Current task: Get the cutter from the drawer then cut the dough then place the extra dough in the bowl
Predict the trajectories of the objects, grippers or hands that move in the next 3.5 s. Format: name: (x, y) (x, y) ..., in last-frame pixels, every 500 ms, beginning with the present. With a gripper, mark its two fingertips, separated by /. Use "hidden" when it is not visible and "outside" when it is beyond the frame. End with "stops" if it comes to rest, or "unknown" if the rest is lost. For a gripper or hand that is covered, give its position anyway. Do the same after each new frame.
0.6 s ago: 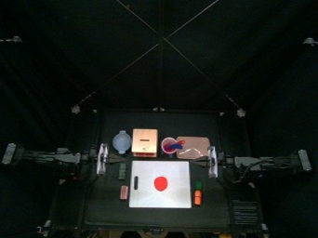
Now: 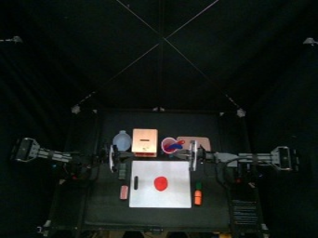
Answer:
left gripper: (134, 154)/(134, 155) (137, 155)/(138, 157) (140, 155)/(141, 158) (143, 156)/(145, 159) (144, 155)/(146, 159) (145, 156)/(148, 159) (145, 157)/(148, 159) (146, 158)/(148, 160)
right gripper: (175, 155)/(175, 154) (162, 151)/(162, 150) (150, 147)/(150, 146) (137, 144)/(137, 142) stops

